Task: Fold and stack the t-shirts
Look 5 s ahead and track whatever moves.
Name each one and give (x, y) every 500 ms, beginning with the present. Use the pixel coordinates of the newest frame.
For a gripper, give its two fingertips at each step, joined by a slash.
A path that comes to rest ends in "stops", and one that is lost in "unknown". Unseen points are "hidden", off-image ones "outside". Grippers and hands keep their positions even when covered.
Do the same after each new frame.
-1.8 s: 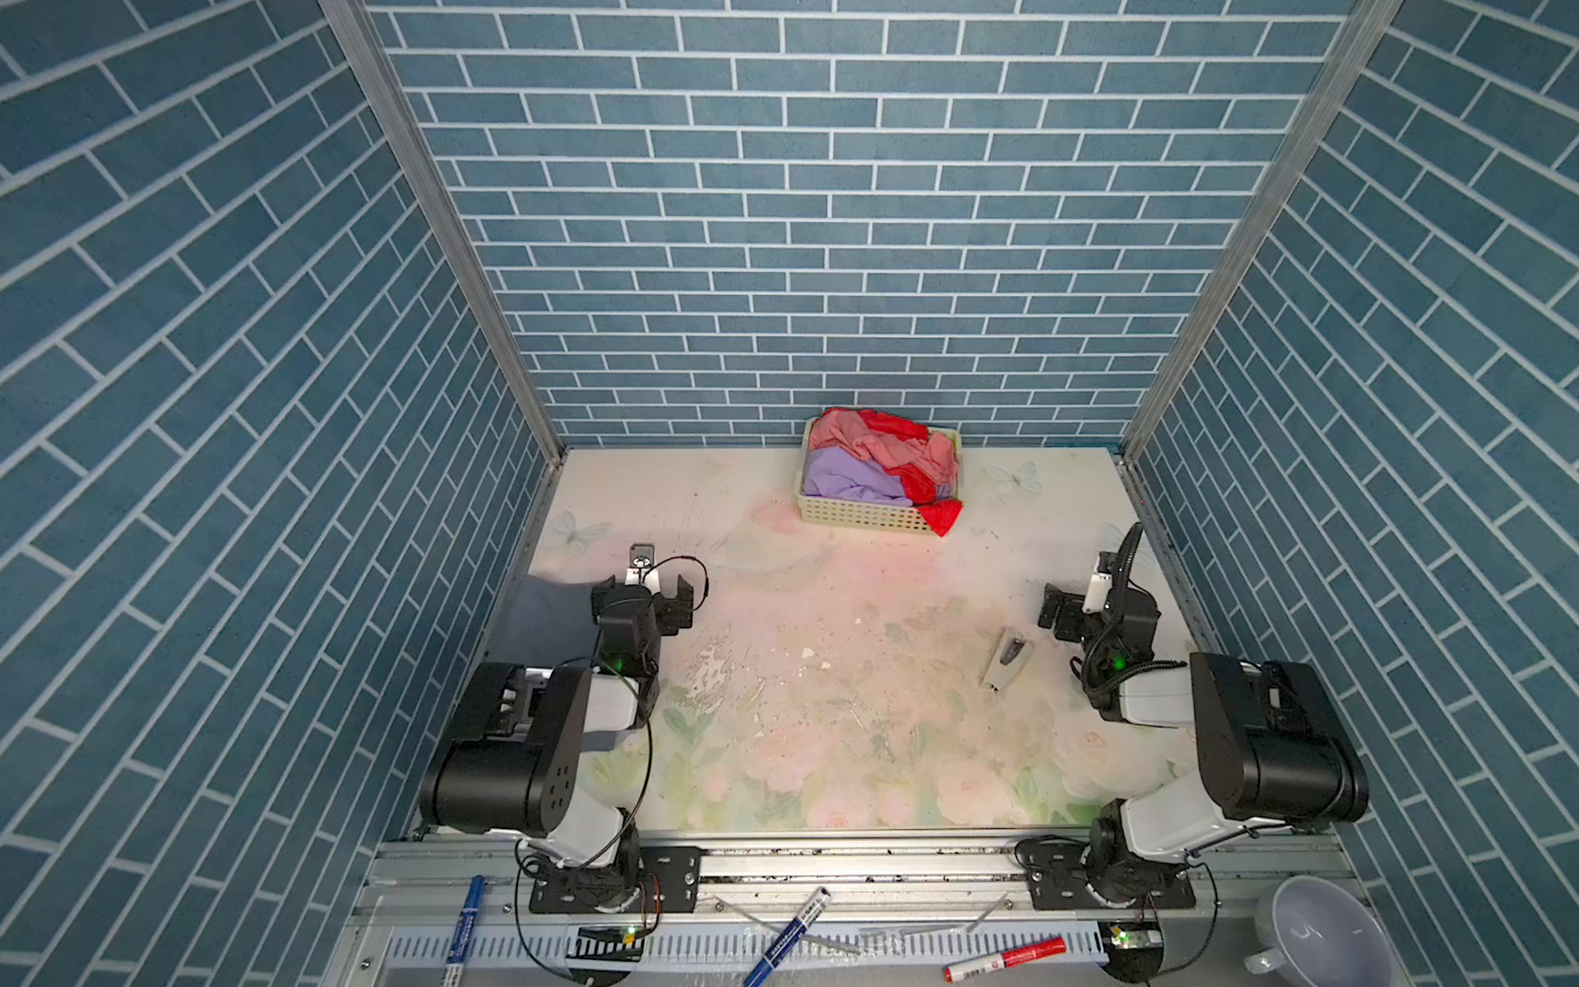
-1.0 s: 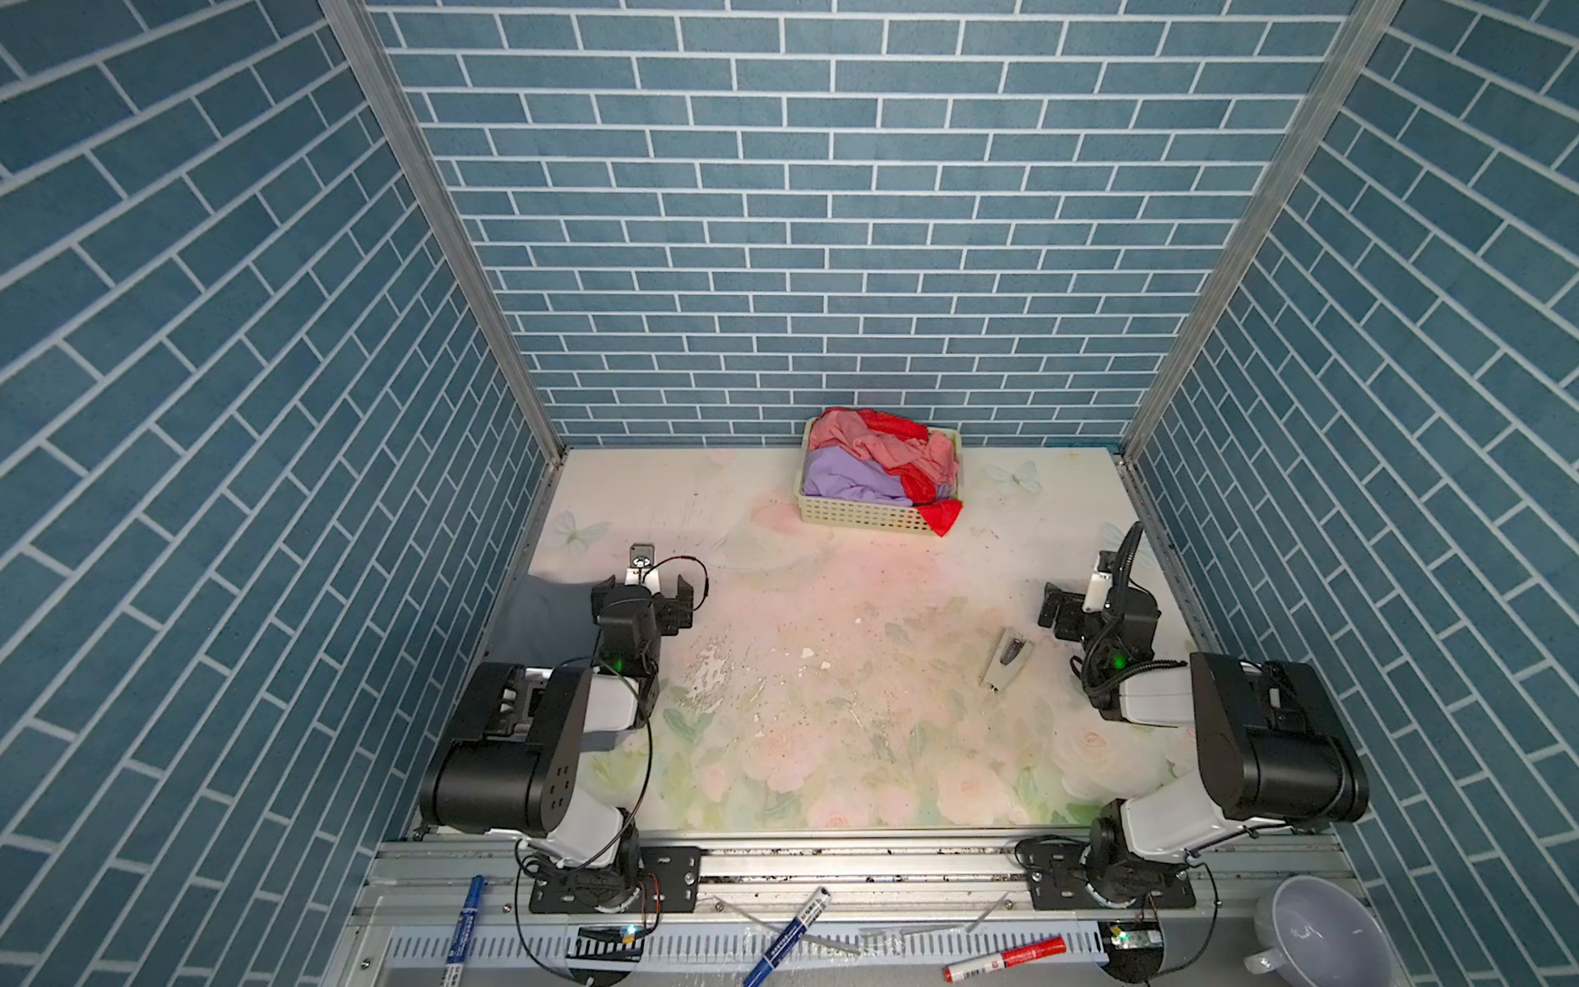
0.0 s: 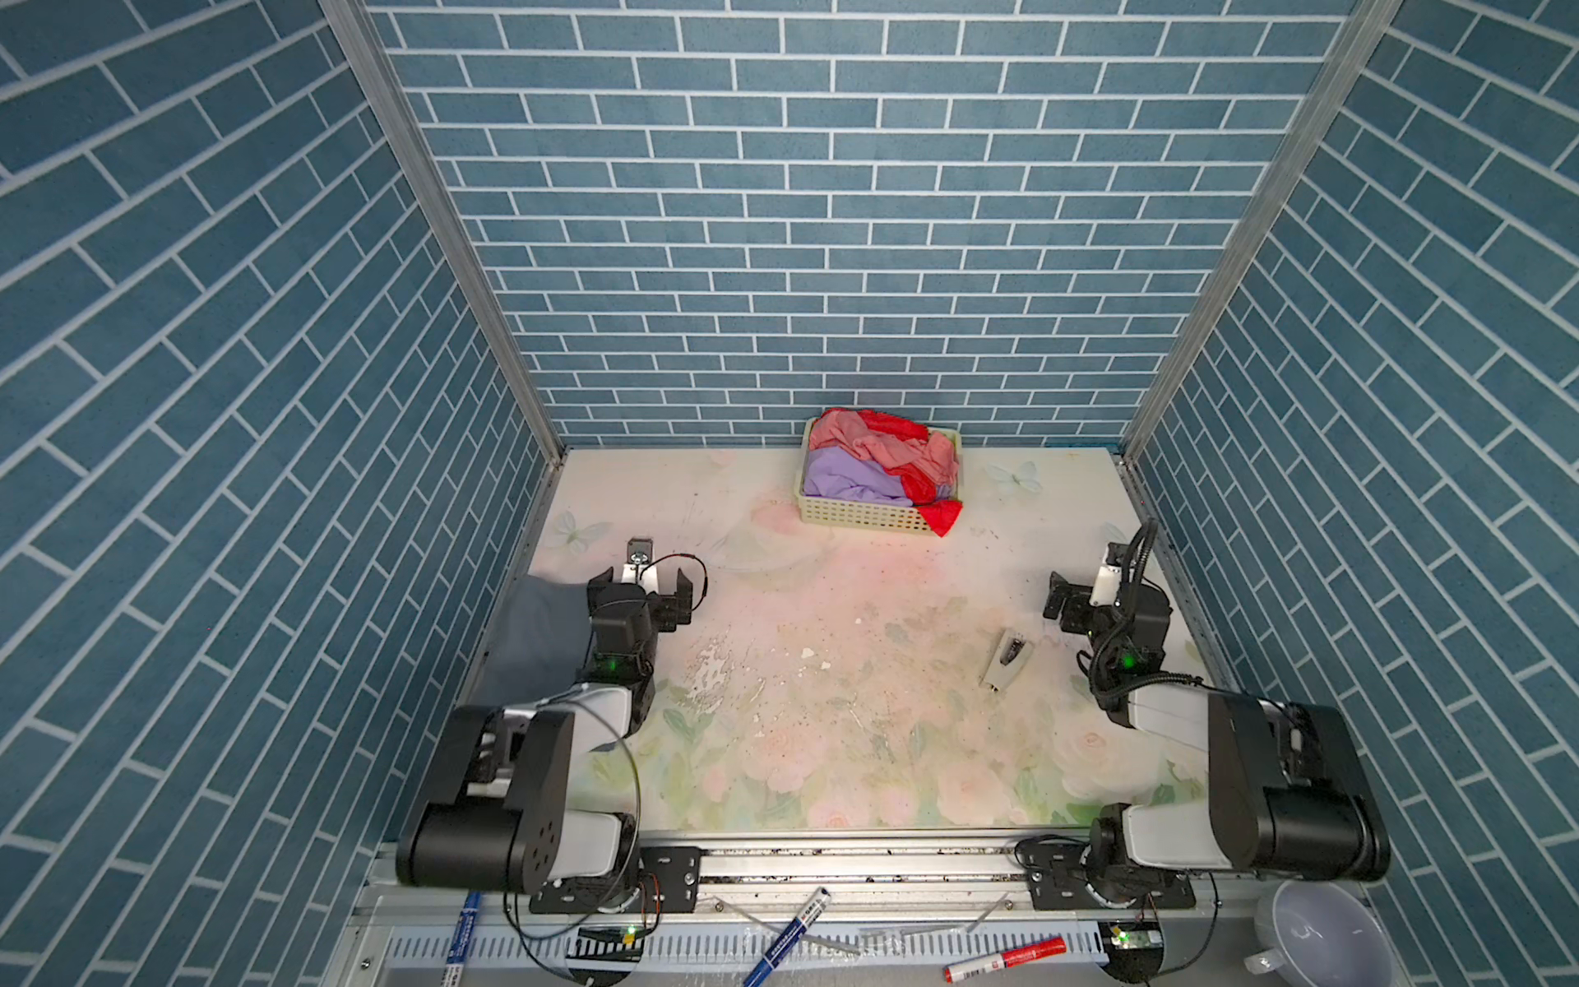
pink t-shirt: (886, 449) (886, 449) (886, 449) (886, 449) (886, 449) (884, 447) (885, 423) (859, 469) (838, 577) (834, 644) (834, 644)
robot's left gripper: (617, 569)/(680, 571) (667, 538)/(725, 528) (815, 587)/(865, 582) (799, 520)/(851, 516) (798, 497)/(845, 496) (798, 502)/(845, 501) (787, 515)/(835, 515) (770, 508)/(819, 510) (738, 556)/(792, 557) (713, 594)/(762, 587) (710, 626)/(748, 613)
robot's right gripper: (1054, 575)/(1114, 582) (1016, 530)/(1064, 545) (928, 561)/(964, 580) (907, 484)/(954, 494) (862, 433)/(907, 428) (860, 452)/(873, 451) (875, 411)/(878, 411) (895, 341)/(898, 339) (908, 483)/(942, 480) (849, 547)/(881, 544) (767, 553)/(798, 539)

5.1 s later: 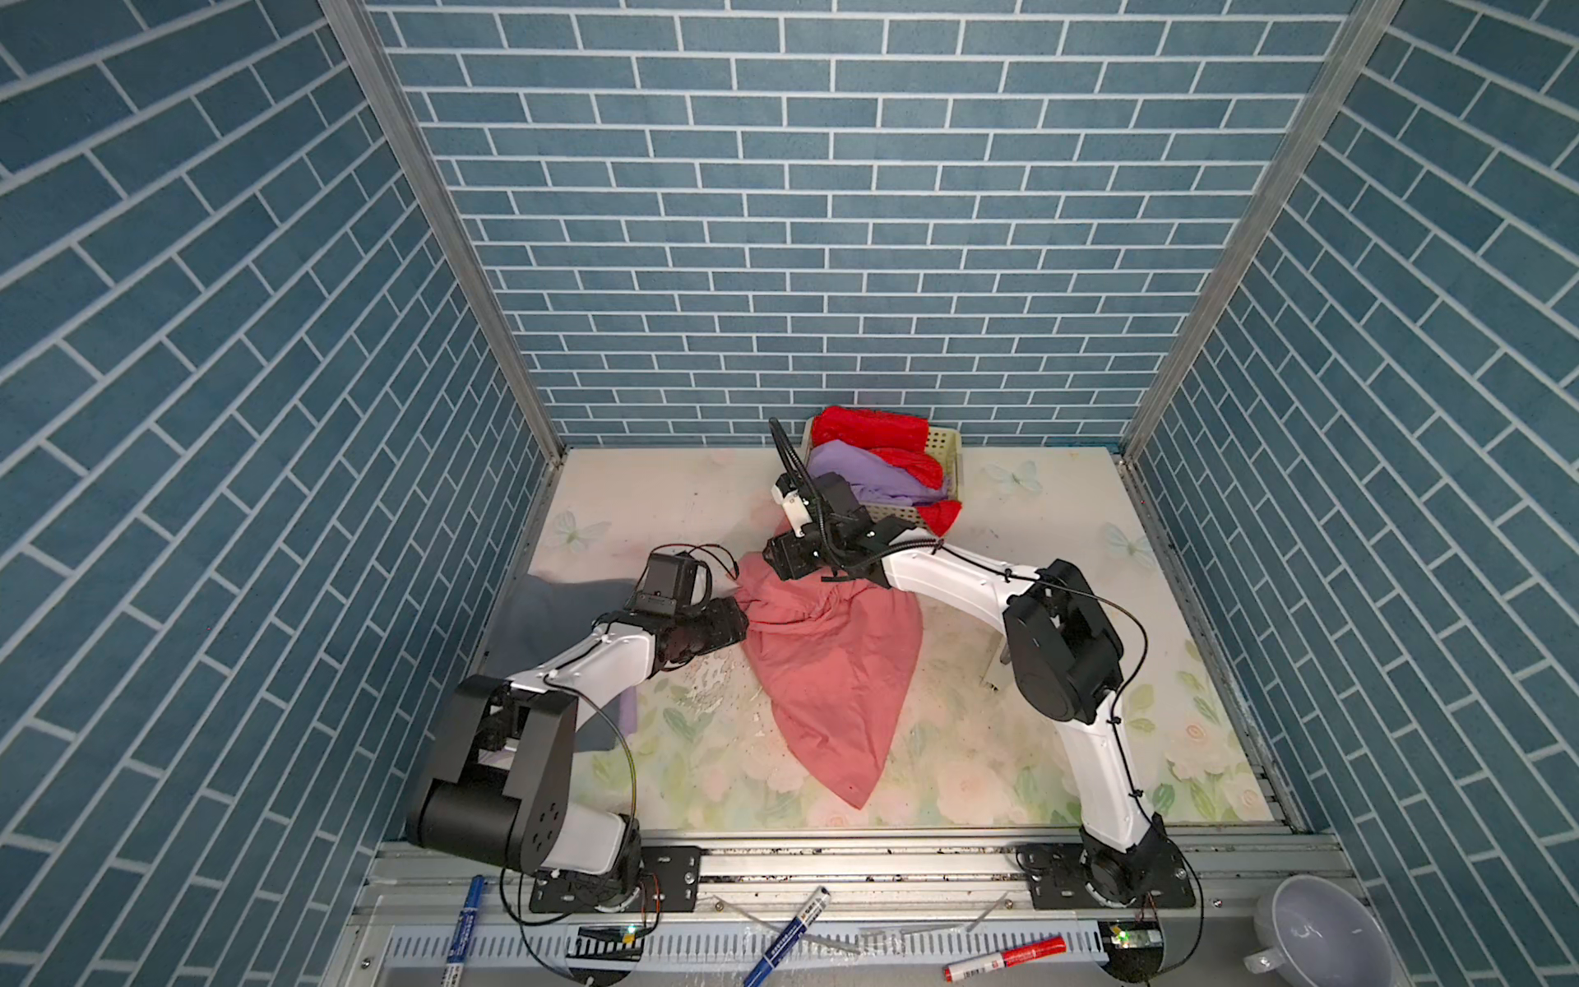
pink t-shirt: (834, 644) (834, 644) (796, 585) (772, 536) (786, 596) (797, 631) (821, 628) (844, 625) (864, 622) stops
robot's left gripper: (712, 637)/(748, 622) (738, 625)/(751, 616) (736, 595)/(738, 594) (662, 495)/(664, 495) (640, 679)/(677, 657) (666, 640)/(704, 619) (683, 637)/(718, 618) (730, 597)/(763, 583) (766, 579)/(799, 568) (717, 580)/(756, 573) (693, 631)/(724, 623)
robot's right gripper: (764, 554)/(795, 539) (763, 581)/(790, 565) (786, 537)/(787, 536) (949, 458)/(951, 458) (972, 597)/(1019, 601) (836, 556)/(872, 548) (803, 571)/(833, 563) (897, 555)/(927, 556) (944, 547)/(977, 552) (970, 537)/(1007, 545) (969, 594)/(1006, 605)

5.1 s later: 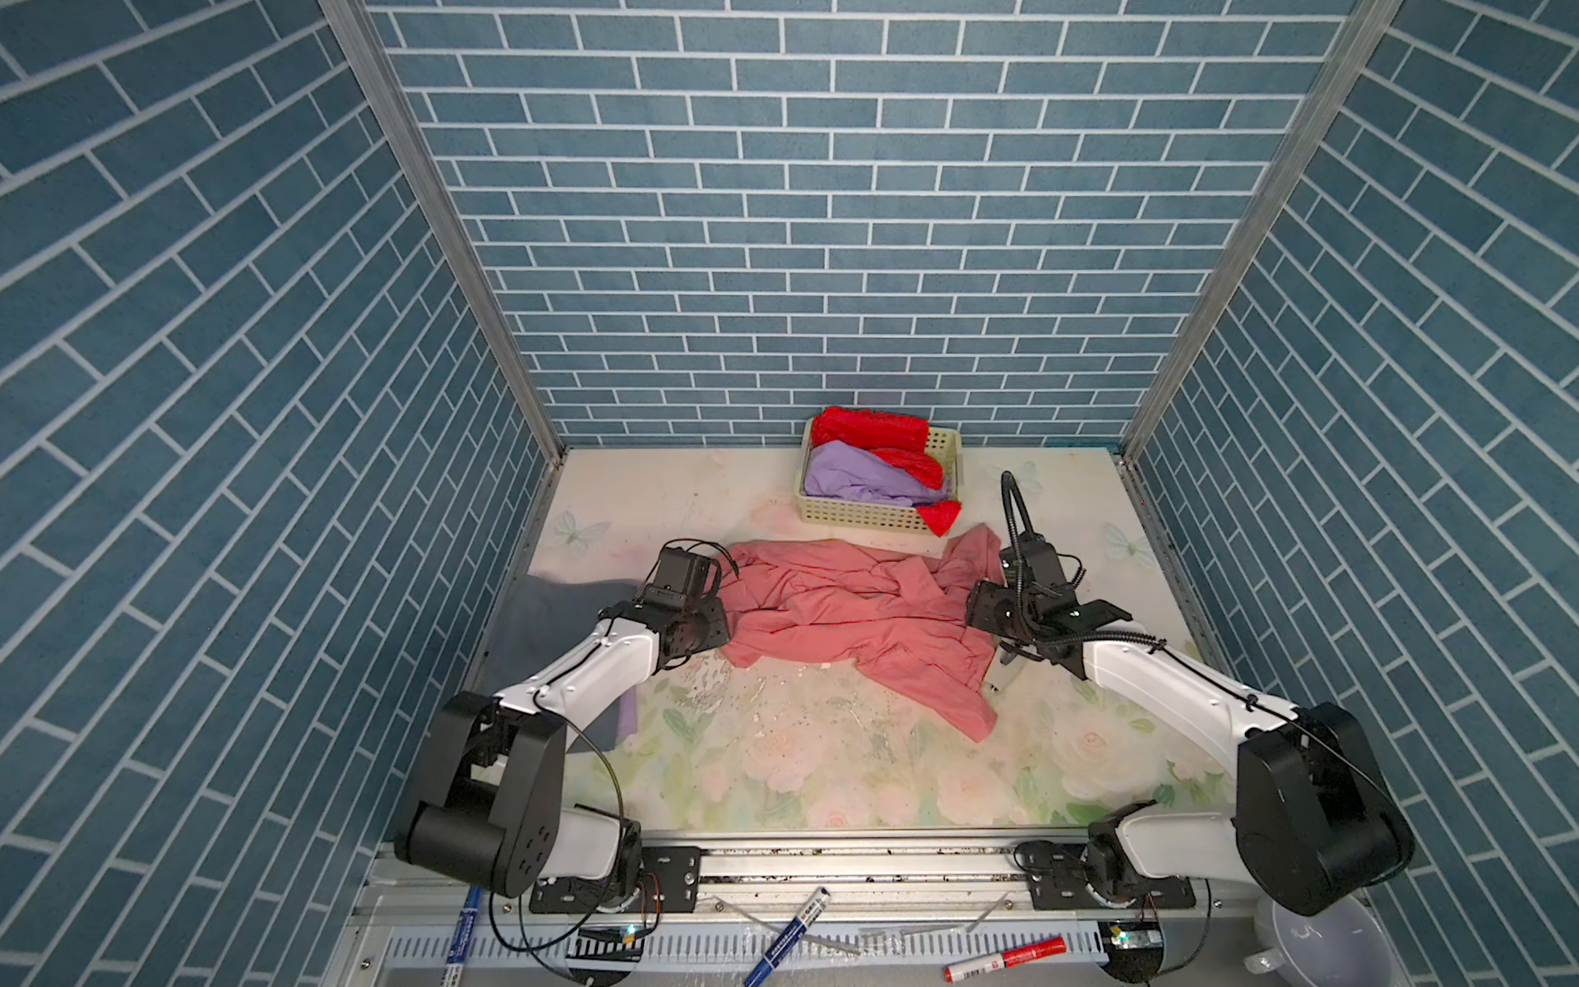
grey stapler: (1007, 659) (1007, 659) hidden hidden hidden hidden (1113, 701) stops
robot's left gripper: (699, 632)/(720, 625) (716, 620)/(720, 618) (716, 609)/(719, 608) (717, 607)/(719, 606) (722, 612)/(723, 612) (723, 611)/(724, 610) (723, 611)/(725, 610) (723, 611)/(724, 610) (711, 606)/(712, 606) (703, 618)/(705, 618) (709, 629)/(711, 629)
robot's right gripper: (968, 600)/(1006, 611) (939, 611)/(971, 622) (949, 650)/(983, 666) (995, 653)/(1033, 675) (1045, 677)/(1085, 706) (1061, 679)/(1096, 705) (946, 572)/(980, 579) (911, 577)/(932, 576) (945, 534)/(946, 534) (946, 419)/(953, 418) (957, 515)/(1006, 518)

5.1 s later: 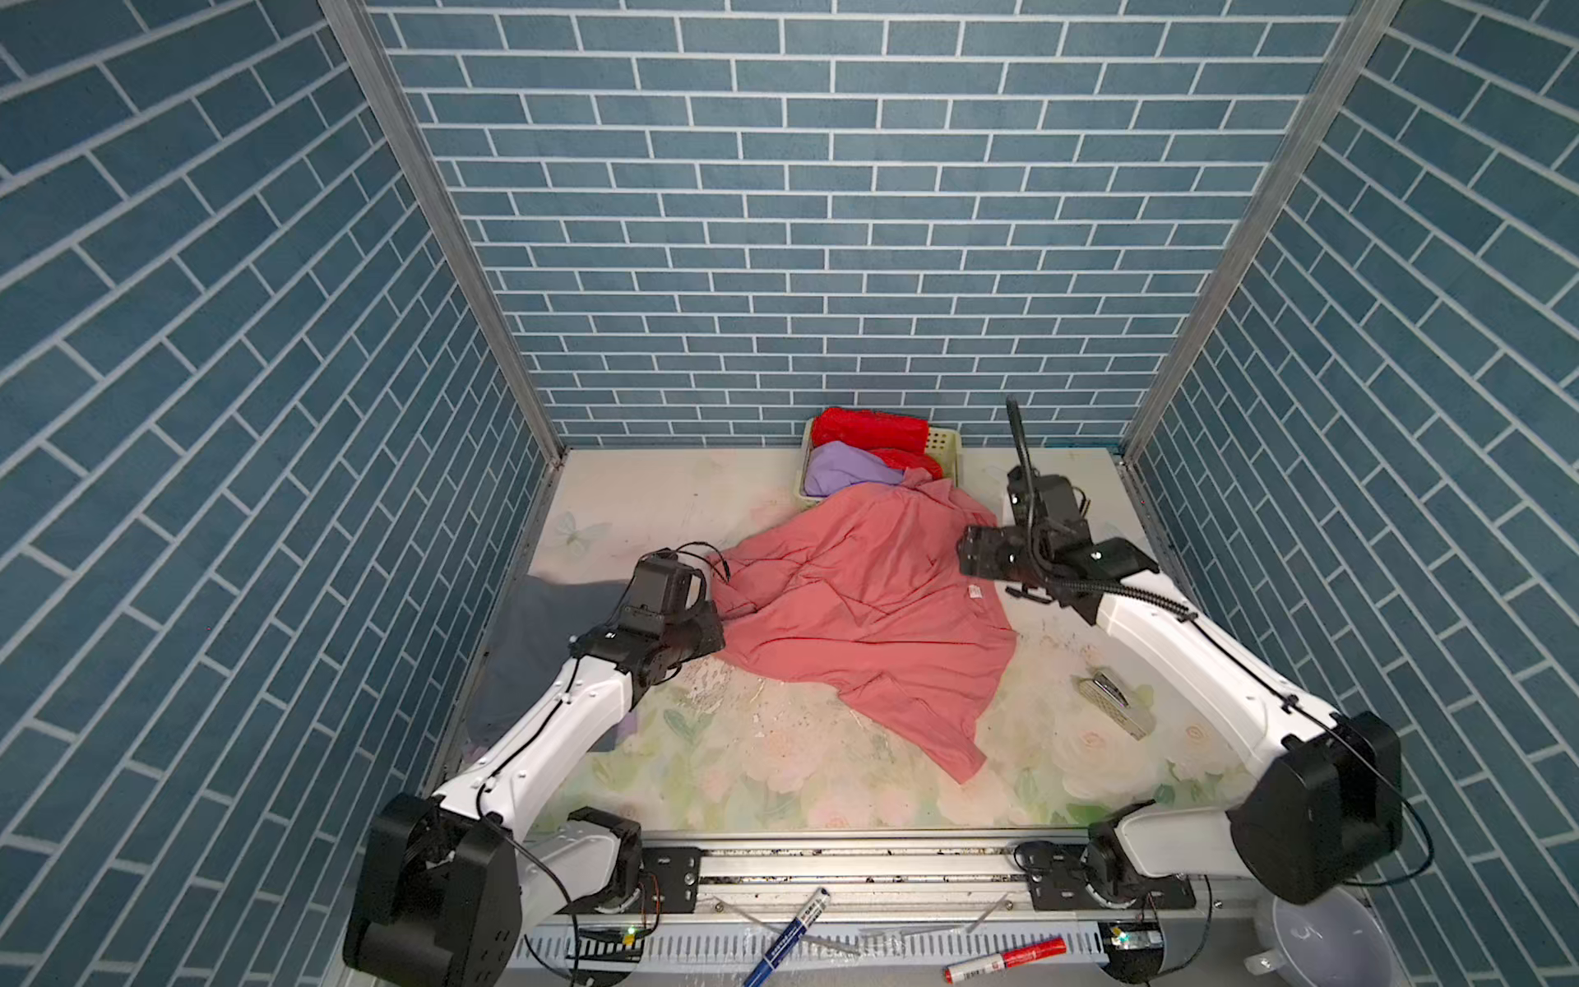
pink t-shirt: (878, 609) (877, 609) (876, 590) (877, 568) (878, 571) (876, 592) (878, 592) (878, 592) stops
pale green basket: (878, 479) (878, 479) (878, 479) (878, 479) (878, 479) (878, 479) (878, 479) (878, 479) (878, 479) (882, 478) (920, 478)
red t-shirt: (891, 454) (891, 454) (891, 454) (891, 454) (891, 454) (891, 454) (891, 454) (891, 454) (891, 454) (893, 453) (935, 456)
lavender t-shirt: (864, 474) (864, 474) (864, 474) (864, 474) (864, 474) (864, 474) (864, 474) (864, 474) (864, 474) (866, 473) (901, 474)
robot's left gripper: (711, 627)/(712, 626) (718, 620)/(720, 620) (723, 611)/(724, 610) (752, 522)/(753, 522) (735, 595)/(737, 595) (683, 661)/(722, 649) (712, 651)/(747, 642) (725, 650)/(742, 645) stops
robot's right gripper: (958, 548)/(1006, 554) (956, 682)/(998, 699) (959, 640)/(963, 642) (996, 569)/(997, 570) (1011, 586)/(1019, 589) (1012, 601)/(1038, 613) (1018, 643)/(1055, 661) (1017, 642)/(1054, 662) (975, 446)/(1010, 460) (949, 477)/(976, 485) (982, 487)/(988, 490)

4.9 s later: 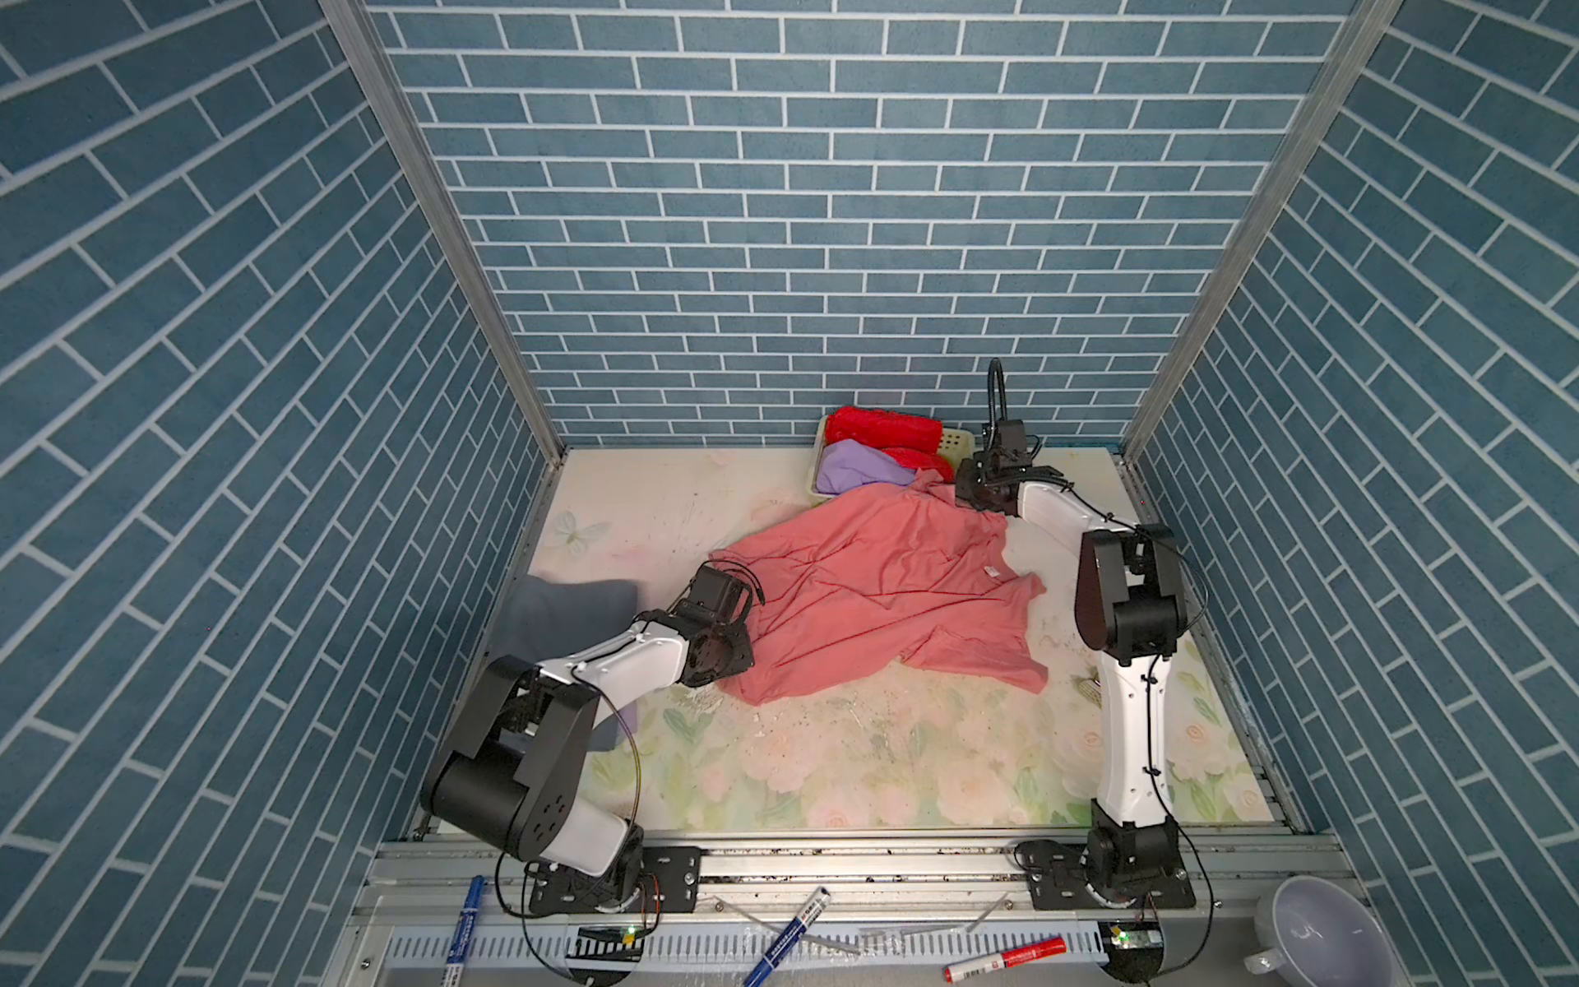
pink t-shirt: (881, 592) (918, 602) (934, 613) (947, 619) (952, 619) (947, 619) (927, 624) (856, 639) stops
pale green basket: (891, 476) (999, 484) (1045, 506) (1088, 523) (1100, 521) (1100, 521) (1102, 520) (1107, 517) stops
red t-shirt: (901, 452) (1029, 466) (1088, 496) (1137, 518) (1150, 516) (1150, 516) (1148, 515) (1139, 510) (1125, 496) stops
lavender t-shirt: (871, 471) (982, 481) (1032, 502) (1076, 518) (1086, 513) (1086, 513) (1087, 512) (1092, 507) (1076, 496) stops
robot's left gripper: (726, 662)/(741, 658) (732, 657)/(744, 653) (741, 647)/(753, 644) (722, 663)/(734, 660) (726, 647)/(756, 641) (760, 614)/(790, 613) (761, 610)/(763, 610) (673, 636)/(675, 635) (686, 633)/(687, 632) stops
robot's right gripper: (966, 482)/(970, 484) (1077, 530)/(1089, 539) (1137, 553)/(1145, 563) (1181, 587)/(1185, 595) (1183, 584)/(1185, 591) (1181, 583)/(1184, 590) (1181, 579)/(1183, 586) (1180, 566)/(1182, 573) (1120, 484)/(1148, 511) (990, 543)/(1021, 547) (950, 599)/(978, 596)

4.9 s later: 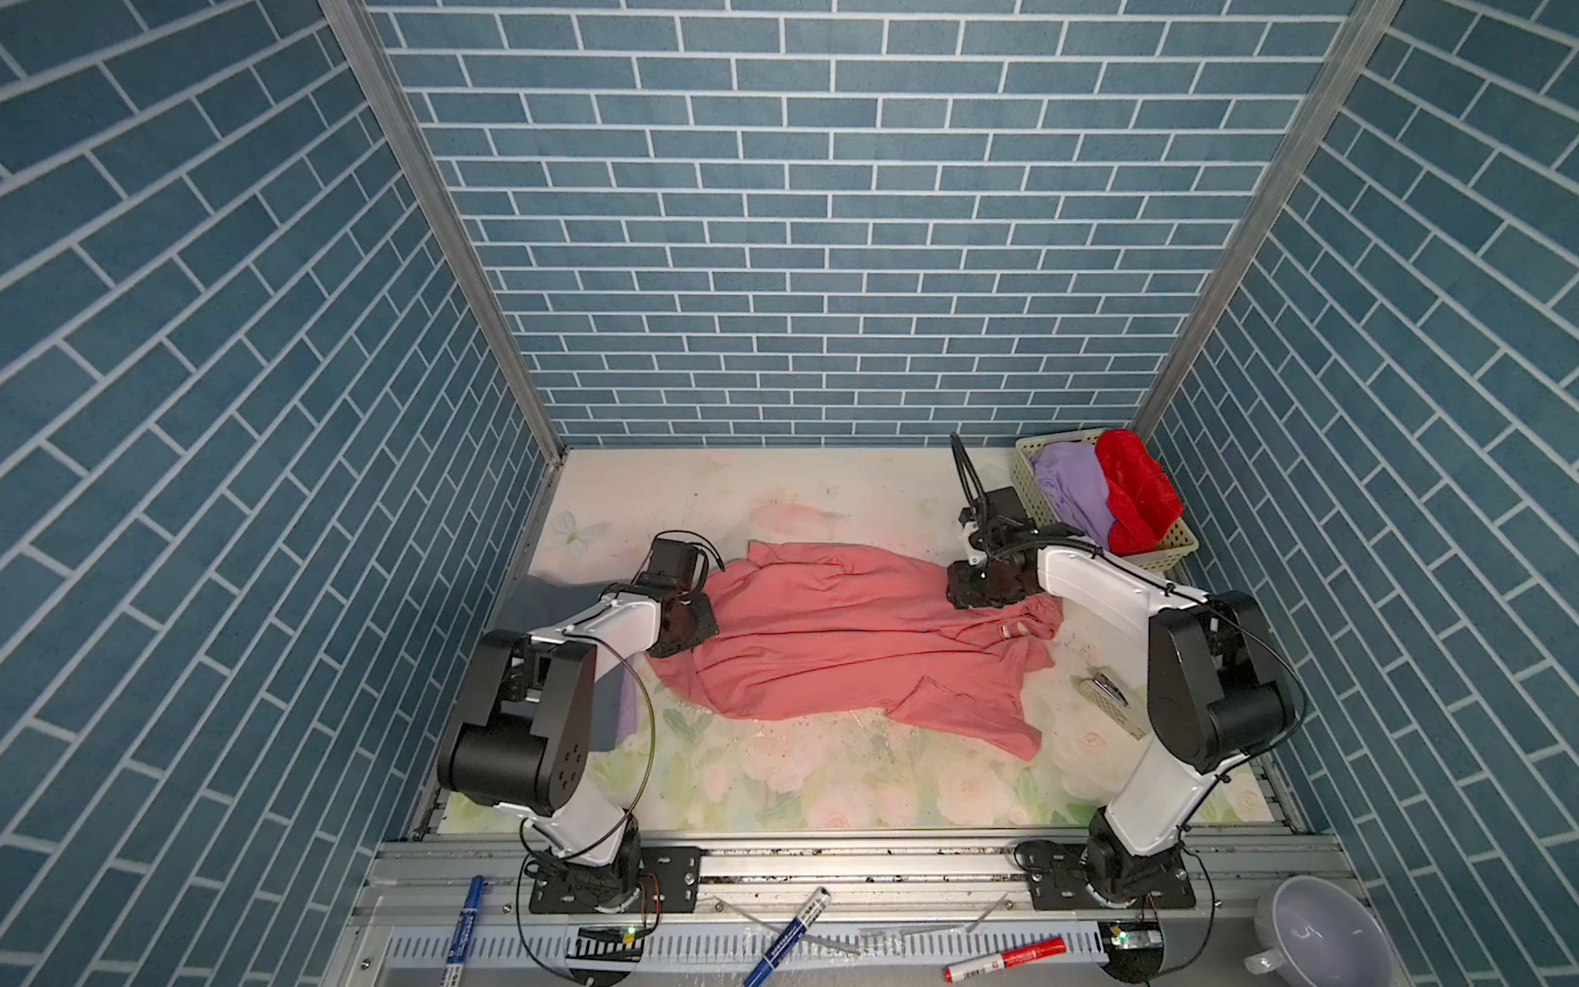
pink t-shirt: (856, 639) (856, 639) (856, 639) (859, 633) (865, 622) (868, 614) (868, 614) (862, 612) (857, 604) stops
robot's left gripper: (696, 632)/(697, 632) (696, 631)/(697, 630) (695, 629)/(696, 629) (689, 630)/(691, 629) (672, 639)/(686, 633) (679, 603)/(715, 593) (745, 597)/(781, 591) (745, 567)/(780, 558) (731, 539)/(763, 524) (726, 550)/(756, 534) (769, 555)/(806, 548)
robot's right gripper: (949, 595)/(977, 592) (958, 609)/(976, 606) (984, 591)/(985, 591) (1016, 438)/(1017, 438) (998, 416)/(998, 416) (997, 423)/(1026, 429) (967, 528)/(1000, 539) (942, 527)/(971, 540) (916, 463)/(940, 475) (930, 465)/(957, 478) (942, 539)/(975, 549)

